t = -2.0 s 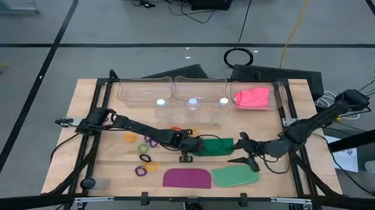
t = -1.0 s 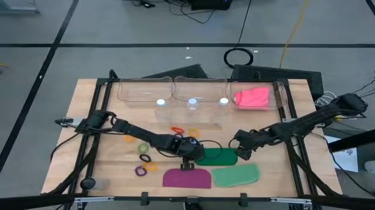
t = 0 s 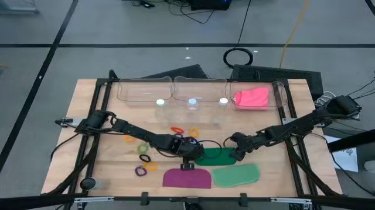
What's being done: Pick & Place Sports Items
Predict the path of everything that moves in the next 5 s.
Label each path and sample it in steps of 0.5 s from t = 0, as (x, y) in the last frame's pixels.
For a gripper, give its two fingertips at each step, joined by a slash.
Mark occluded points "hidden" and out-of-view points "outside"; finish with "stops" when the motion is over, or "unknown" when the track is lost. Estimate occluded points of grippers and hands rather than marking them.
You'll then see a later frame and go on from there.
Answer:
right gripper: (230, 157)/(233, 151) (232, 157)/(235, 151) (234, 157)/(236, 151) (236, 157)/(237, 151) (236, 157)/(237, 151) (235, 158)/(236, 151) (234, 156)/(235, 151) (232, 154)/(233, 152) (229, 153)/(230, 151) (224, 152)/(224, 150) (217, 149)/(217, 147)

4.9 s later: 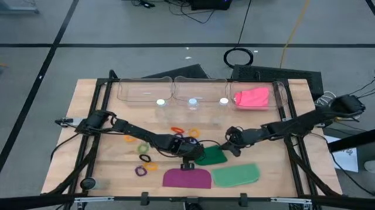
dark green cloth: (210, 155) (207, 156) (206, 156) (206, 156) (204, 156) (203, 156) (202, 156) (199, 156) (196, 155) (196, 155) (202, 155)
left gripper: (203, 157)/(203, 155) (203, 157)/(203, 155) (203, 157)/(203, 155) (203, 157)/(203, 155) (203, 157)/(203, 155) (203, 157)/(203, 155) (201, 157)/(202, 154) (197, 156)/(197, 152) (193, 155)/(194, 151) (195, 158)/(196, 155) (201, 159)/(202, 156)
right gripper: (219, 148)/(219, 146) (212, 151)/(212, 149) (207, 148)/(207, 146) (206, 149)/(206, 147) (199, 153)/(199, 151) (195, 154)/(195, 152) (197, 155)/(197, 152) (202, 158)/(201, 152) (206, 160)/(204, 152) (210, 166)/(206, 159) (214, 163)/(211, 157)

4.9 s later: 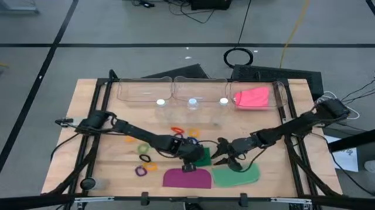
dark green cloth: (200, 156) (208, 151) (212, 148) (212, 148) (212, 148) (212, 149) stops
left gripper: (200, 160)/(200, 157) (207, 154)/(207, 152) (211, 151)/(211, 149) (211, 151)/(211, 149) (210, 151)/(210, 149) (210, 152)/(210, 150) stops
right gripper: (213, 164)/(210, 158) (218, 158)/(217, 150) (219, 154)/(219, 146) (214, 153)/(214, 145) (213, 152)/(213, 145) (216, 151)/(216, 146) (217, 150)/(218, 148) (218, 149)/(219, 147) (220, 148)/(220, 146) (221, 148)/(221, 146) (217, 152)/(219, 149)

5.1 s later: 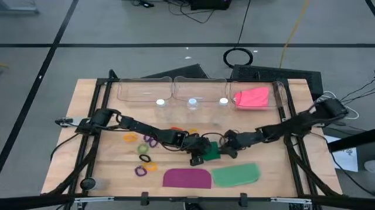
dark green cloth: (209, 151) (209, 152) (209, 153) (209, 153) (209, 153) (210, 152) (217, 146) stops
left gripper: (207, 154)/(207, 152) (207, 154)/(207, 152) (207, 154)/(207, 152) (208, 152)/(208, 150) (206, 153)/(206, 151) (208, 154)/(208, 152) (216, 148)/(216, 146) (208, 150)/(208, 148) (204, 150)/(204, 148) stops
right gripper: (217, 153)/(218, 149) (207, 153)/(208, 150) (217, 156)/(218, 151) (221, 152)/(222, 147) (224, 148)/(224, 142) (223, 150)/(223, 148) (224, 150)/(224, 148) (222, 156)/(223, 148) (224, 158)/(226, 148) (225, 147)/(227, 140) (221, 144)/(221, 141)

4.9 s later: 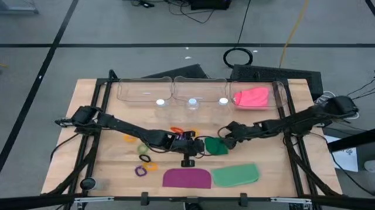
right gripper: (221, 143)/(222, 140) (219, 146)/(219, 144) (218, 147)/(219, 145) (220, 146)/(220, 144) (222, 146)/(223, 144) (226, 136)/(227, 135) (234, 142)/(235, 138) (229, 145)/(230, 139) (220, 143)/(221, 141) (221, 142)/(222, 140) (224, 137)/(224, 135)

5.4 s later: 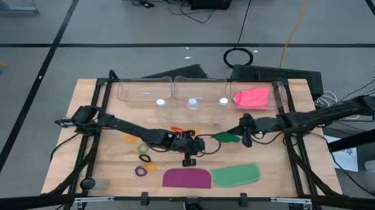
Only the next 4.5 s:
dark green cloth: (226, 138) (238, 125) (249, 113) (253, 101) (253, 90) (251, 88) (244, 95) (244, 98) (249, 98) (251, 97)
right gripper: (226, 133)/(226, 131) (239, 120)/(240, 118) (253, 106)/(253, 104) (255, 95)/(255, 93) (250, 85)/(250, 83) (246, 84)/(246, 82) (241, 91)/(241, 89) (246, 96)/(246, 94) (253, 96)/(253, 94) (249, 96)/(248, 93)

